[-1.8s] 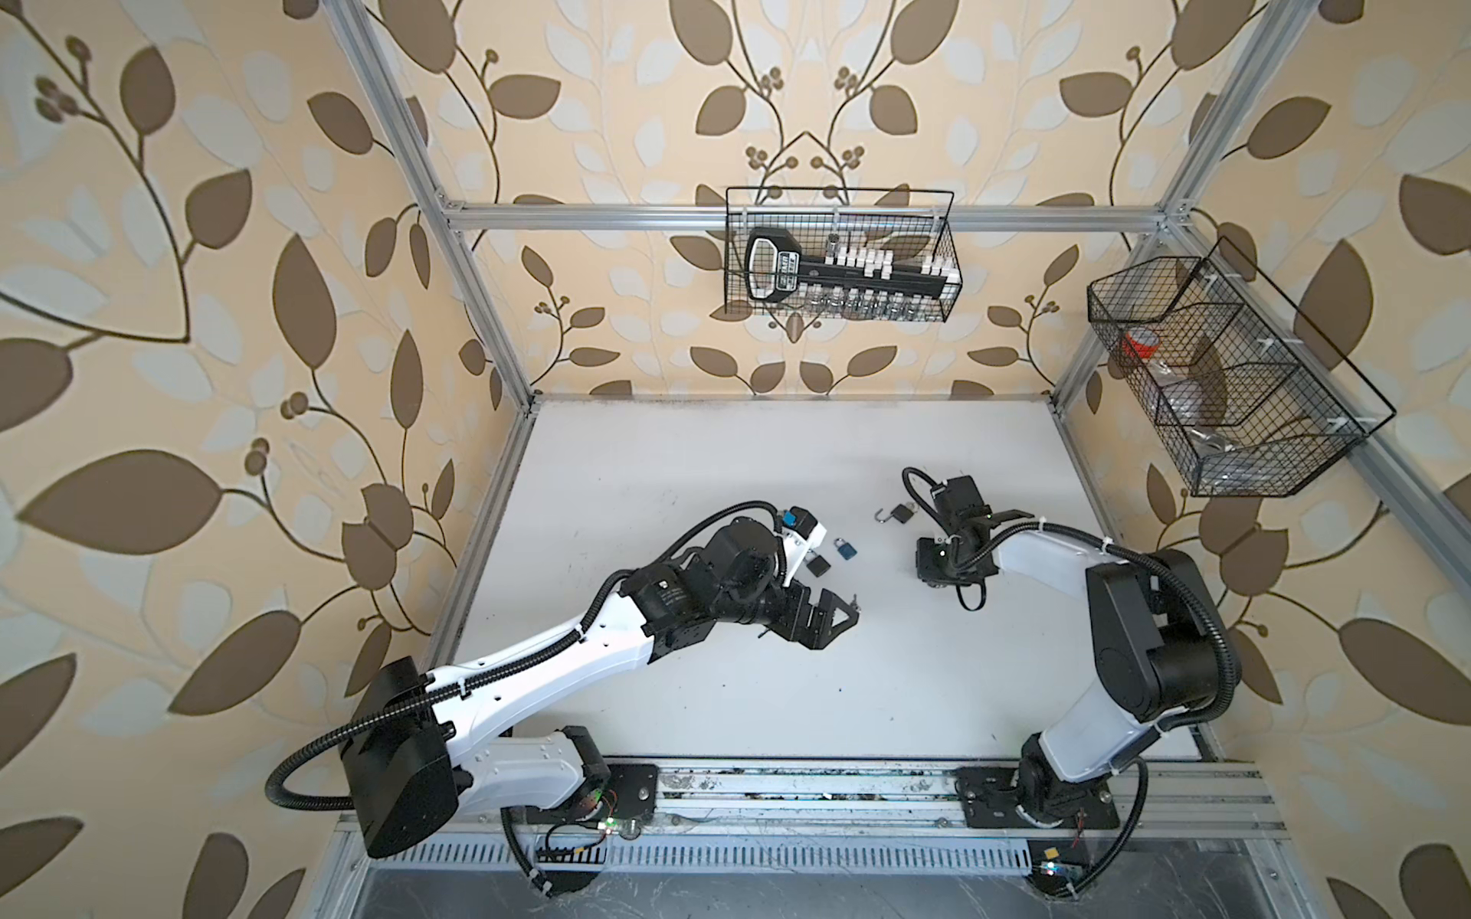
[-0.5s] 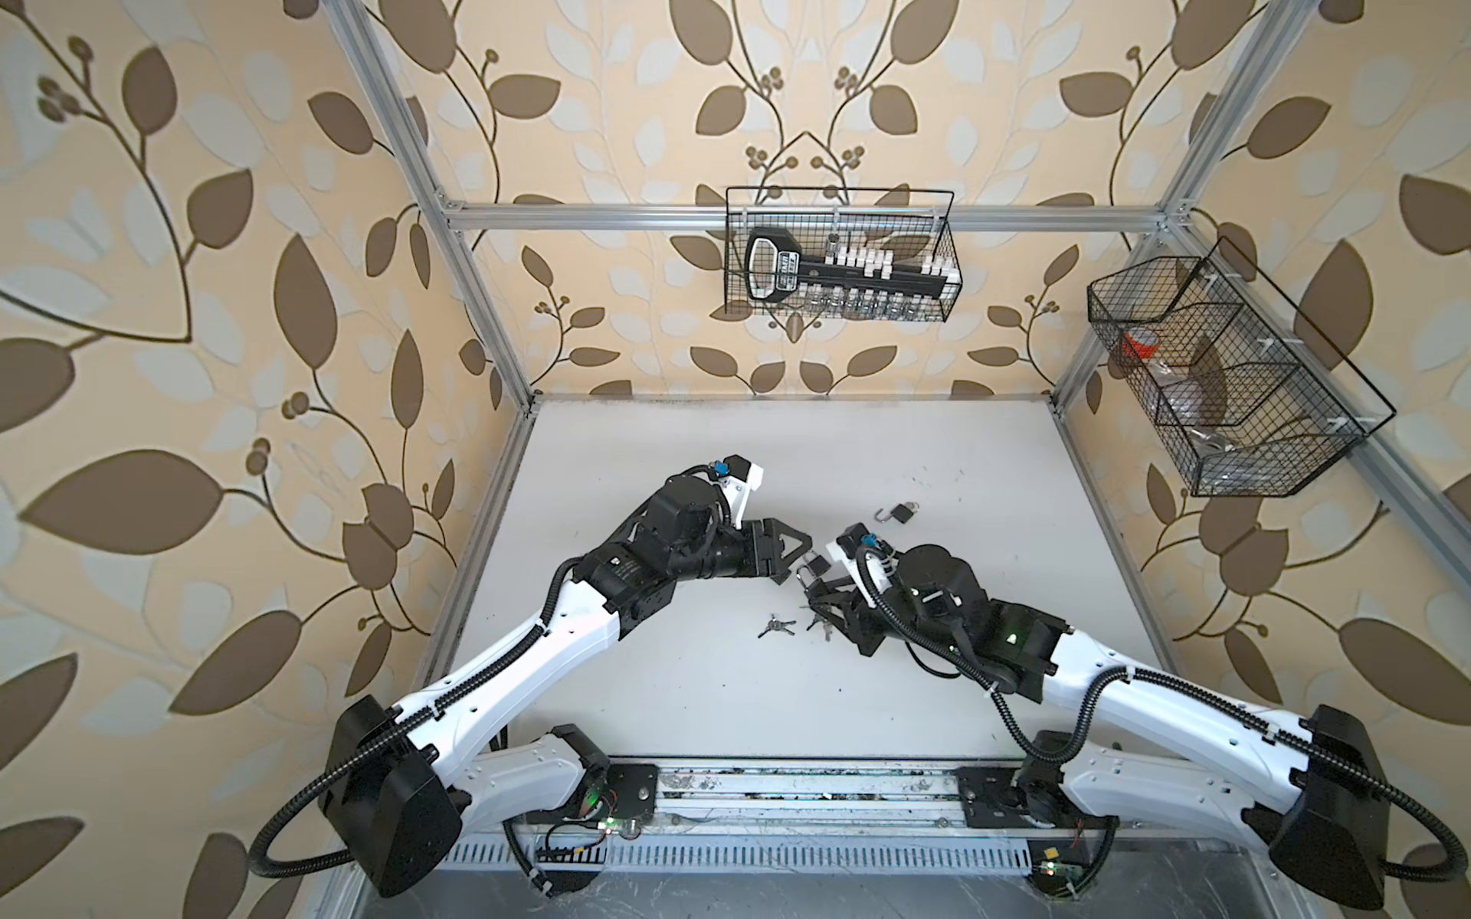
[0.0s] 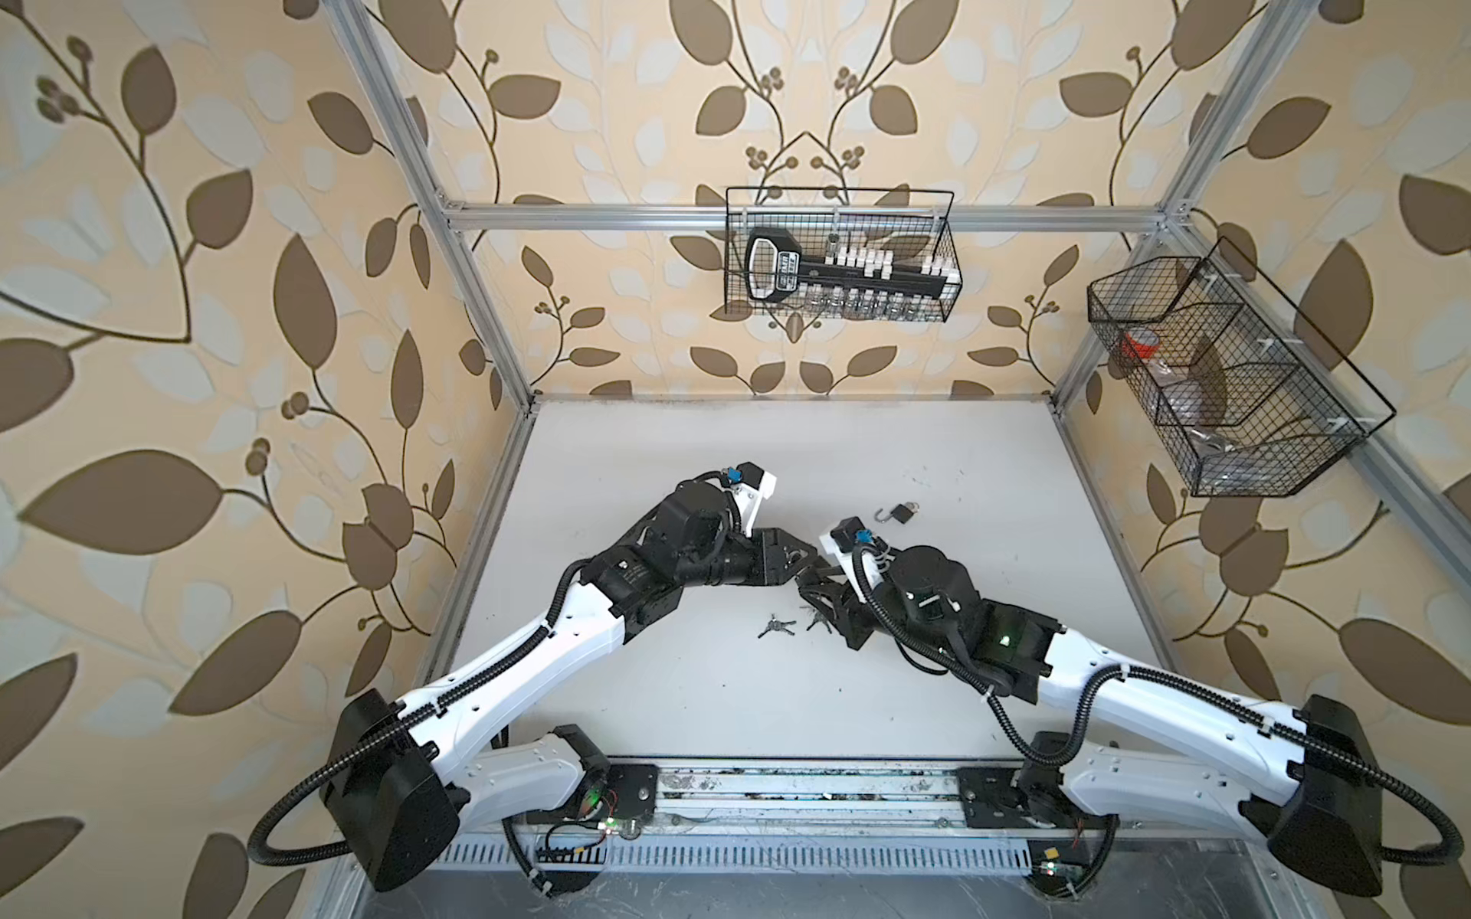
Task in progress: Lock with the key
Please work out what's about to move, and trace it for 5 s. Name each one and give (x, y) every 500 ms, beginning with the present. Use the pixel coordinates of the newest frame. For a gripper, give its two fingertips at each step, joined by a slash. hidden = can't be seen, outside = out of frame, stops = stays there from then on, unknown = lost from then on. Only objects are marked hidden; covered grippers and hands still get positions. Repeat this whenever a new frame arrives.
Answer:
black padlock: (807, 577) (807, 574) (790, 570) (777, 542) (777, 535) (779, 531) (781, 531) (782, 532) (785, 535) (808, 537) (813, 551)
bunch of silver keys: hidden hidden (795, 600) (791, 570) hidden hidden hidden hidden hidden hidden hidden
robot's left gripper: (800, 553)/(816, 553) (805, 553)/(810, 553) (799, 550)/(802, 550) (778, 516)/(780, 516) (774, 507)/(776, 506) (773, 503)/(775, 501) (773, 503)/(775, 502) (774, 502)/(776, 501) (766, 507)/(778, 499) (731, 498)/(763, 492) (766, 518)/(792, 519)
robot's right gripper: (803, 589)/(815, 577) (804, 585)/(817, 573) (806, 575)/(833, 549) (821, 551)/(843, 524) (792, 555)/(810, 523) (780, 546)/(792, 525) (776, 545)/(784, 531) (779, 543)/(787, 528) (783, 541)/(785, 537) (811, 546)/(813, 541) (819, 564)/(821, 560)

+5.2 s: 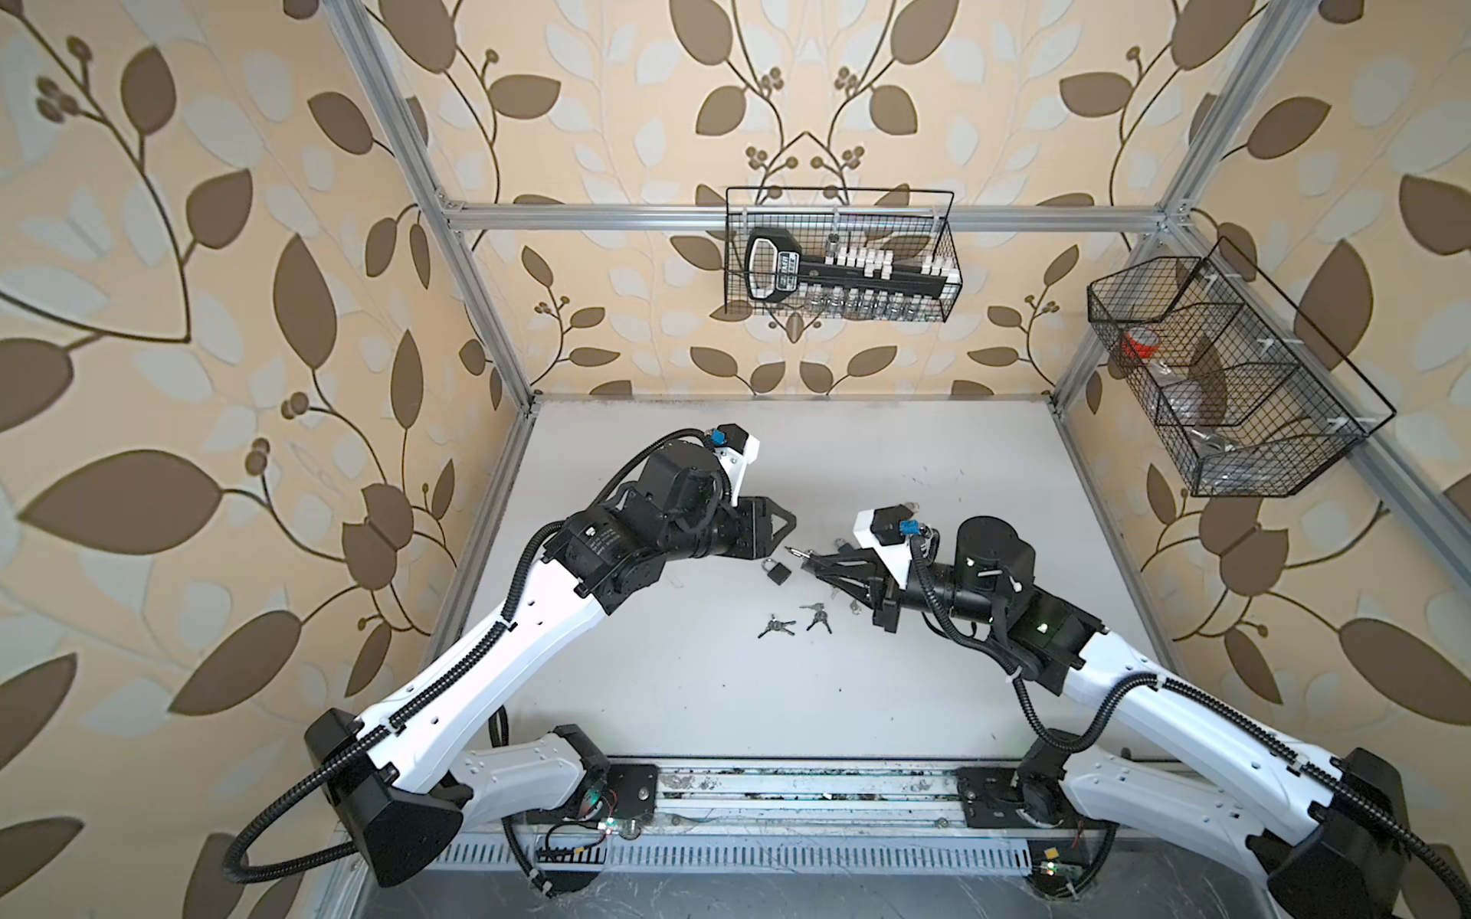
robot's left gripper: (771, 521)/(795, 522) (785, 527)/(799, 528) (787, 527)/(798, 528) (778, 520)/(799, 534) (797, 534)/(811, 546) (804, 541)/(808, 545) (807, 534)/(809, 536) (809, 536)/(811, 538) (826, 535)/(827, 537) (817, 542)/(819, 544) (820, 546)/(825, 553)

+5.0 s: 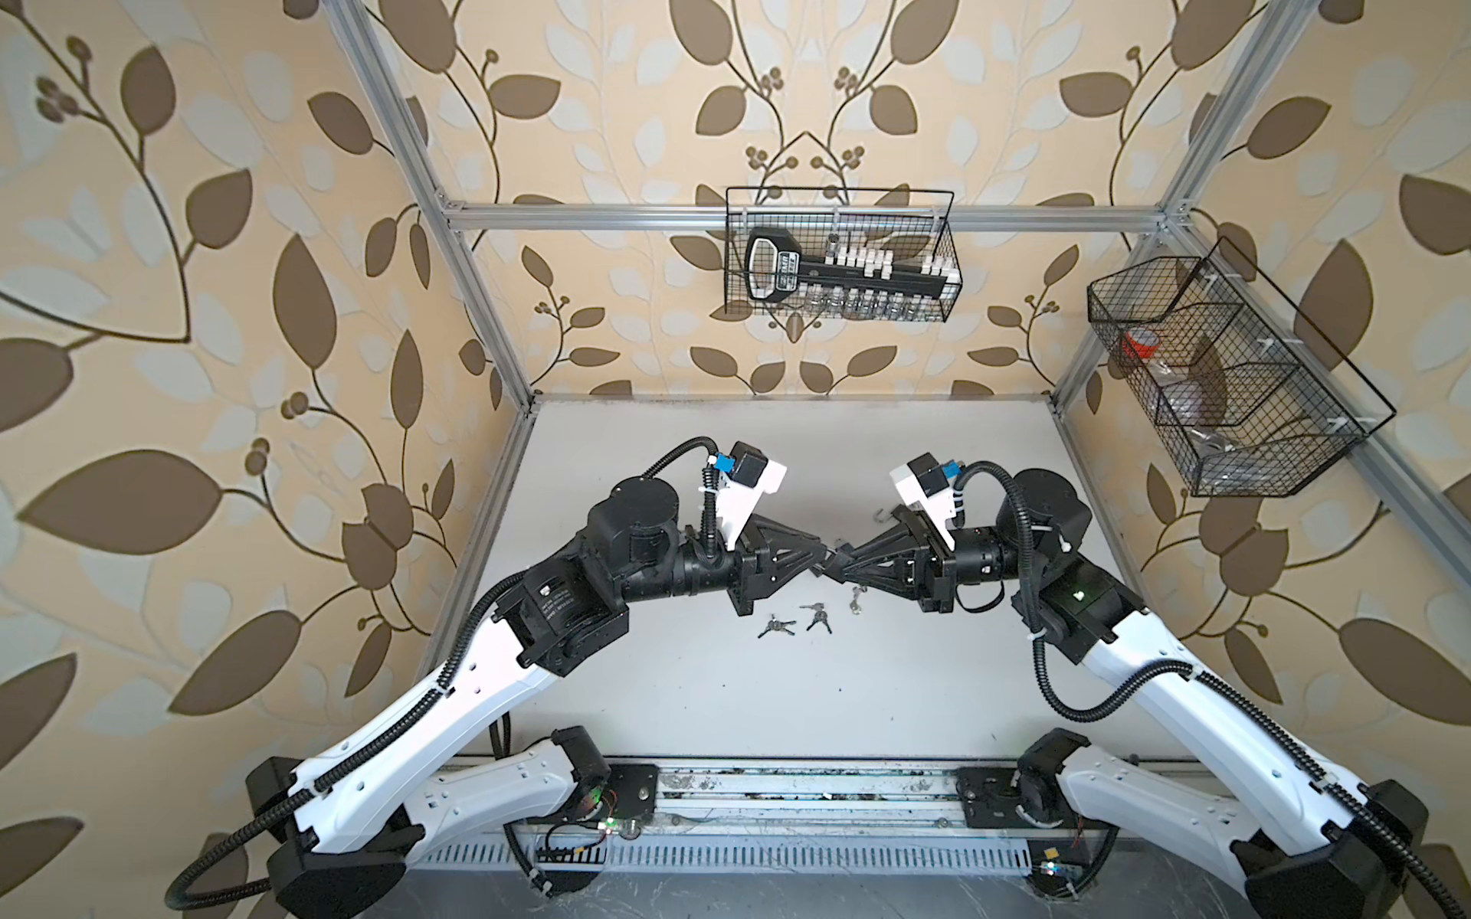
black padlock: (837, 556) (837, 555) (837, 554) (837, 554) (839, 556) (823, 546) (804, 533) (799, 531) (796, 530) (789, 529) (729, 532)
bunch of silver keys: (860, 586) (858, 585) (860, 584) (860, 585) (862, 588) (844, 572) (823, 551) (818, 547) (816, 547) hidden hidden
robot's left gripper: (820, 546)/(825, 553) (818, 540)/(832, 557) (823, 553)/(833, 566) (821, 549)/(830, 559) (824, 553)/(826, 556) (800, 535)/(803, 536) (787, 527)/(790, 528) (787, 527)/(790, 528) (787, 527)/(790, 528) (781, 525)/(784, 527) (728, 531)/(731, 532)
robot's right gripper: (843, 569)/(841, 565) (842, 567)/(841, 563) (844, 563)/(842, 559) (844, 565)/(843, 561) (844, 571)/(843, 566) (838, 570)/(843, 539) (807, 564)/(822, 538) (805, 546)/(814, 533) (807, 542)/(811, 536) (825, 576)/(830, 571) (811, 599)/(812, 598)

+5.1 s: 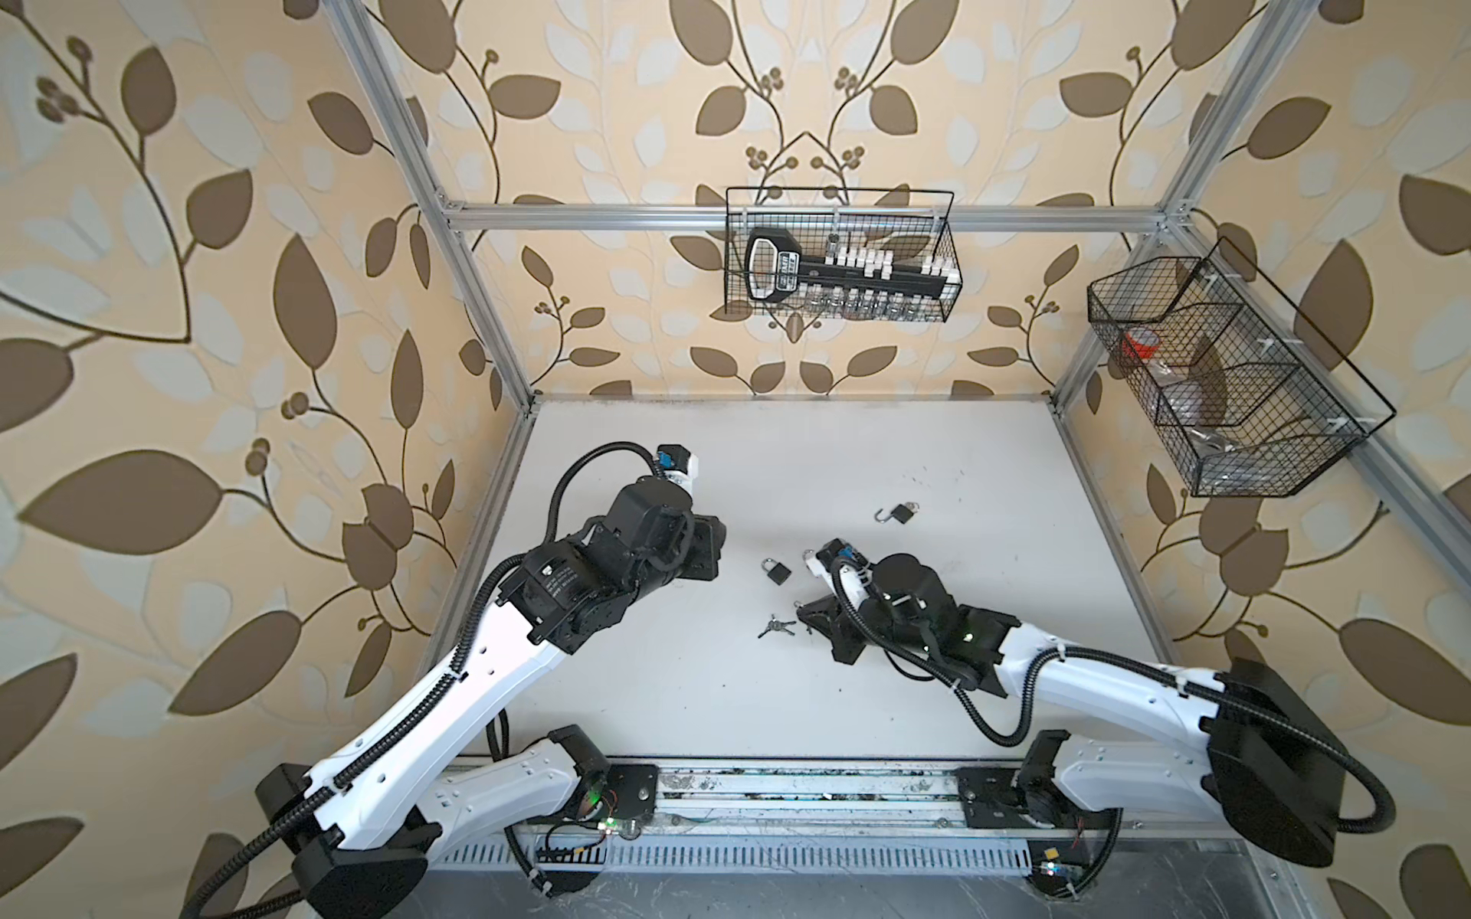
black padlock: (715, 533) (653, 551) (650, 557) (655, 561) (659, 561) (676, 560) (710, 557) (742, 560) (758, 562) stops
robot's left gripper: (709, 529)/(713, 529) (645, 547)/(648, 545) (642, 550)/(646, 549) (647, 555)/(650, 554) (651, 556)/(653, 555) (662, 551)/(664, 550) (696, 545)/(698, 544) (743, 561)/(746, 561) (753, 554)/(755, 554) stops
robot's right gripper: (800, 614)/(801, 613) (742, 646)/(743, 645) (736, 647)/(737, 646) (738, 631)/(739, 631) (735, 623)/(741, 619) (738, 592)/(754, 579) (792, 569)/(829, 536) (795, 580)/(828, 533) (779, 592)/(805, 542) (753, 572)/(769, 539) (754, 568)/(763, 548)

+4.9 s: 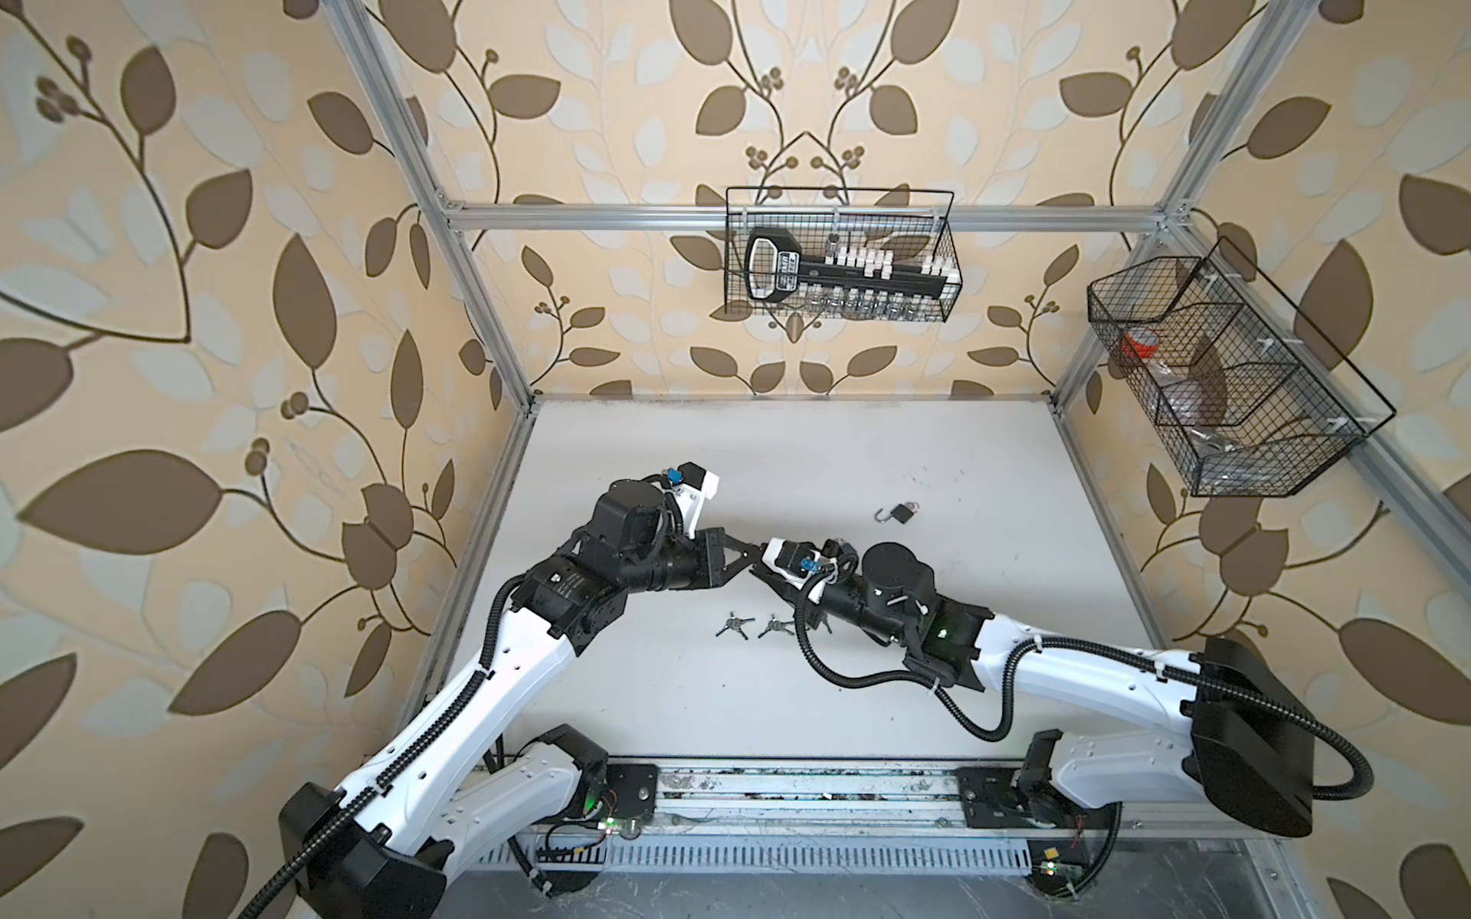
robot's left gripper: (754, 554)/(756, 554) (717, 551)/(754, 546) (631, 572)/(684, 547) (627, 588)/(662, 548) (629, 584)/(657, 544) (630, 585)/(658, 545) (630, 584)/(658, 544) (625, 578)/(656, 540) (643, 562)/(684, 535) (758, 584)/(815, 589) (781, 561)/(840, 574)
robot's right gripper: (753, 569)/(763, 547) (764, 564)/(775, 545) (746, 577)/(758, 564) (739, 569)/(750, 558) (735, 572)/(746, 561) (734, 571)/(746, 561) (735, 575)/(749, 563) (734, 576)/(751, 561) (842, 497)/(865, 493) (890, 493)/(910, 495) (874, 489)/(899, 493)

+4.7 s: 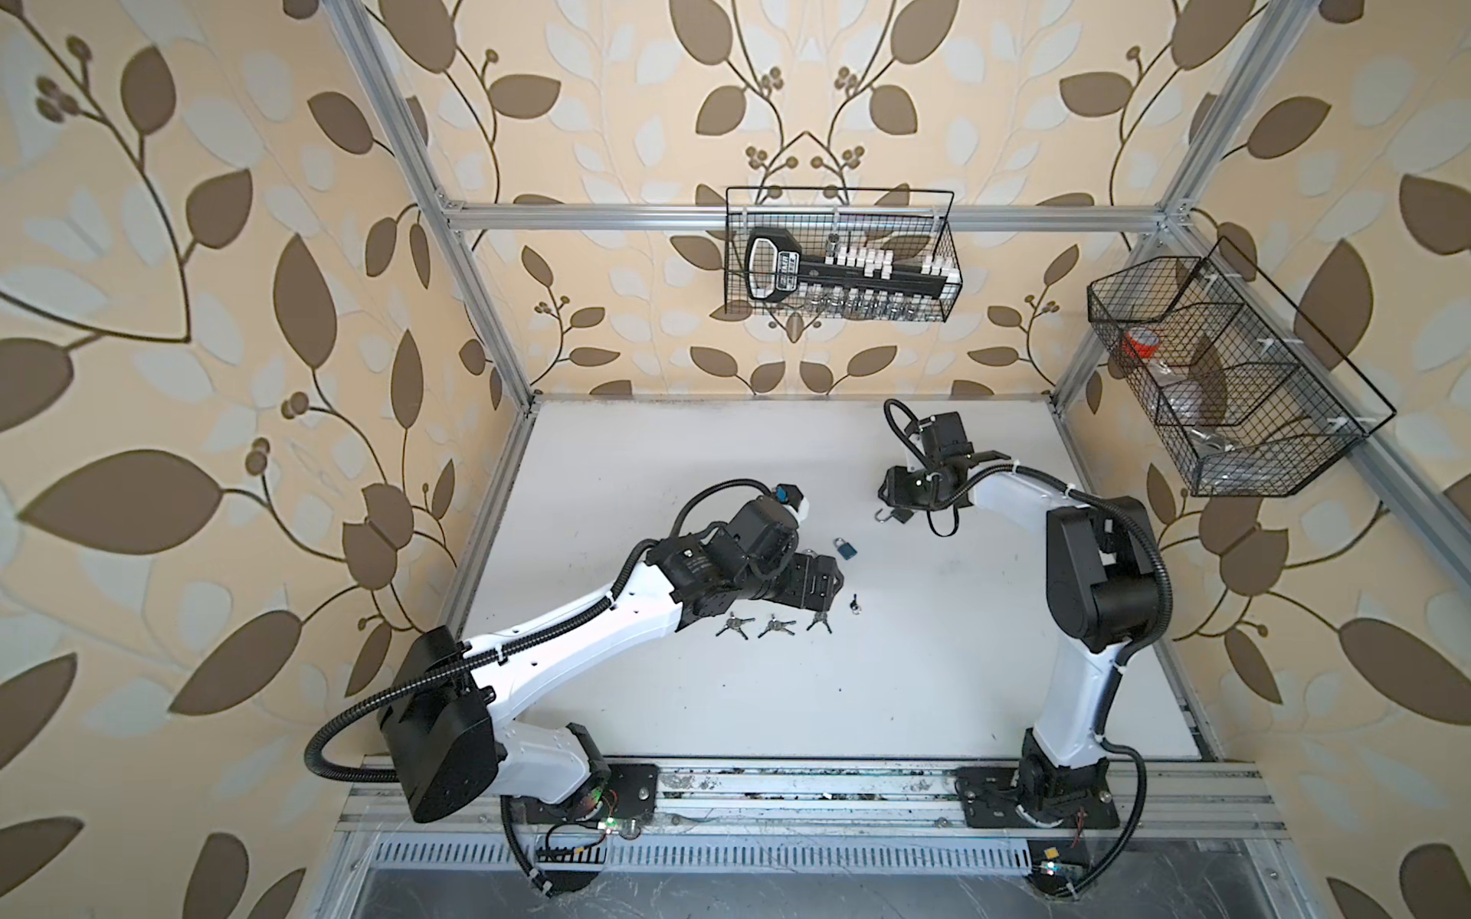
black padlock with open shackle and key: (896, 512) (898, 514) (901, 523) (901, 531) (903, 536) (910, 540) (917, 545) (877, 549) (837, 553) (813, 561) (813, 567)
robot's left gripper: (782, 569)/(840, 581) (779, 558)/(838, 571) (762, 559)/(822, 572) (762, 560)/(822, 573) (760, 564)/(820, 577) (759, 565)/(819, 578) (750, 559)/(810, 569) (688, 525)/(743, 515) (727, 497)/(755, 493) (793, 526)/(808, 533) (797, 527)/(811, 536)
robot's right gripper: (881, 493)/(903, 496) (869, 495)/(895, 499) (875, 506)/(901, 510) (881, 521)/(909, 525) (883, 531)/(909, 531) (892, 536)/(909, 535) (907, 534)/(923, 534) (897, 504)/(910, 502) (838, 547)/(843, 537) (807, 577)/(807, 564) (808, 579)/(807, 566)

